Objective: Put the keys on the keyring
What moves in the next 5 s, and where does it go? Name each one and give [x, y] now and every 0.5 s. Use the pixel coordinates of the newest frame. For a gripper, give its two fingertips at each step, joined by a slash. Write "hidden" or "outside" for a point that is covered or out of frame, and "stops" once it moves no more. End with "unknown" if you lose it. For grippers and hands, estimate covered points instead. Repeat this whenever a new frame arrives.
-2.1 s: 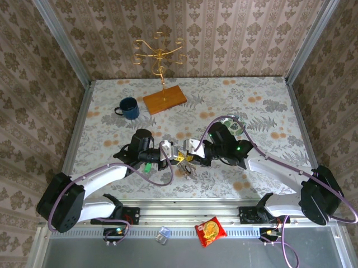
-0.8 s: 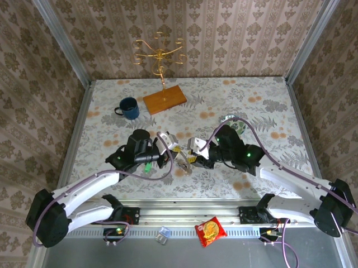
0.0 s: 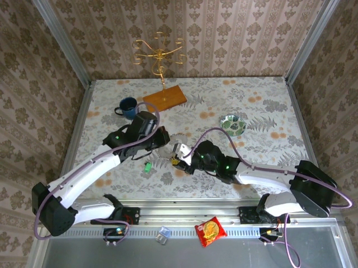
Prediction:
large metal keyring: [172, 148] [169, 149] [168, 151] [167, 153] [167, 152] [169, 154] [171, 157] [172, 160] [173, 161] [174, 160] [176, 159]
robot's left gripper: [168, 137]/[168, 137] [165, 142]/[165, 142] [166, 147]/[166, 147] [168, 147]/[168, 147] [167, 147]/[167, 147] [148, 127]/[158, 122] [159, 146]/[162, 150] [169, 151]/[170, 154] [172, 151]/[172, 155] [173, 153]/[174, 155] [174, 154]/[174, 154]
robot's right gripper: [172, 160]/[174, 155] [169, 152]/[171, 147] [167, 150]/[169, 145] [166, 149]/[168, 145] [166, 147]/[166, 147] [170, 147]/[170, 147] [176, 150]/[176, 149] [176, 153]/[176, 152] [176, 153]/[176, 153] [176, 154]/[176, 154] [180, 152]/[181, 147]

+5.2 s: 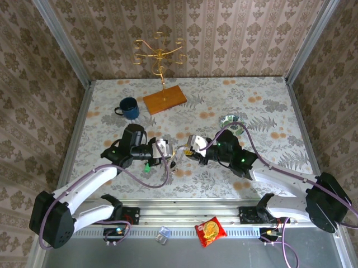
large metal keyring: [177, 158] [176, 157] [161, 146] [130, 143] [121, 146] [120, 148] [120, 149] [121, 149] [121, 149] [122, 149] [125, 149]
key with black tag: [173, 165] [173, 165] [167, 157] [135, 153] [126, 156] [125, 158] [126, 159] stops
robot's left gripper: [174, 153]/[174, 153] [174, 149]/[174, 149] [157, 133]/[157, 134] [120, 129]/[120, 128] [103, 137]/[103, 137] [104, 138]/[104, 138] [105, 138]/[105, 138] [105, 138]/[105, 138] [105, 138]/[105, 138] [105, 138]/[105, 138] [110, 137]/[110, 137]
robot's right gripper: [184, 151]/[185, 146] [183, 153]/[184, 149] [182, 155]/[183, 150] [156, 162]/[159, 157] [148, 162]/[152, 157] [150, 159]/[156, 156] [150, 158]/[155, 157] [148, 159]/[152, 159] [148, 162]/[152, 161] [149, 162]/[151, 161] [154, 164]/[154, 164]

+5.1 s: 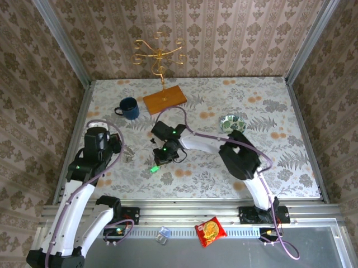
large metal keyring: [125, 149] [149, 150] [169, 152] [175, 158] [176, 158] [176, 158] [176, 158] [177, 158] stops
key with black tag: [128, 159] [152, 165] [177, 170] [176, 176] [173, 176] [173, 175] [174, 175] [175, 176] [177, 176] stops
key with green tag: [154, 168] [174, 166] [189, 166] [187, 164] [181, 157] [180, 156] [180, 156] stops
robot's left gripper: [114, 137]/[115, 136] [141, 132]/[141, 132] [166, 141]/[166, 141] [174, 148]/[174, 148] [176, 151]/[176, 151] [176, 152]/[176, 152] [176, 151]/[176, 152] [177, 151]/[177, 151] [178, 149]/[178, 149] stops
robot's right gripper: [159, 164]/[159, 164] [181, 165]/[182, 165] [191, 163]/[191, 163] [188, 161]/[189, 160] [182, 154]/[182, 154] [180, 152]/[180, 152] [180, 152]/[180, 152] [180, 153]/[183, 147] stops

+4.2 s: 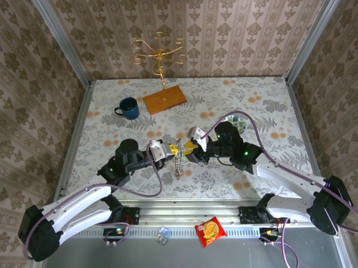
robot's left gripper: [178, 149]/[178, 149] [178, 148]/[178, 148] [178, 148]/[178, 148] [178, 148]/[178, 148] [178, 148]/[178, 148] [178, 148]/[178, 148] [179, 149]/[179, 149] [180, 148]/[180, 149] [180, 148]/[180, 148] [171, 141]/[175, 150] [173, 147]/[176, 156]

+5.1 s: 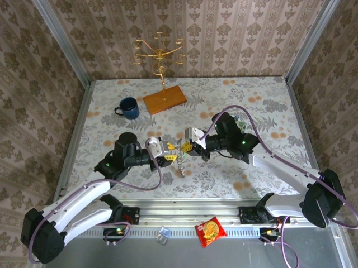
robot's right gripper: [183, 149]/[183, 149] [181, 151]/[181, 151] [180, 152]/[180, 152] [184, 151]/[185, 143] [185, 152]/[187, 146] [184, 154]/[185, 149] [186, 151]/[188, 149] [183, 154]/[186, 152] [184, 153]/[185, 153] [184, 154]/[184, 154] [188, 166]/[191, 160]

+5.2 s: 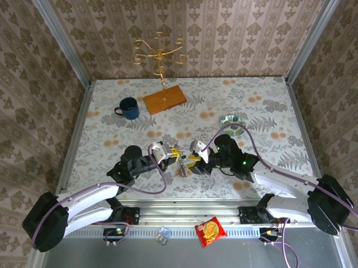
robot's right gripper: [187, 165]/[189, 158] [184, 162]/[186, 156] [184, 160]/[186, 153] [184, 159]/[184, 156] [183, 160]/[184, 156] [186, 158]/[187, 155] [186, 158]/[187, 155] [185, 158]/[186, 154] [184, 156]/[184, 155] [187, 153]/[187, 153] [185, 158]/[185, 158]

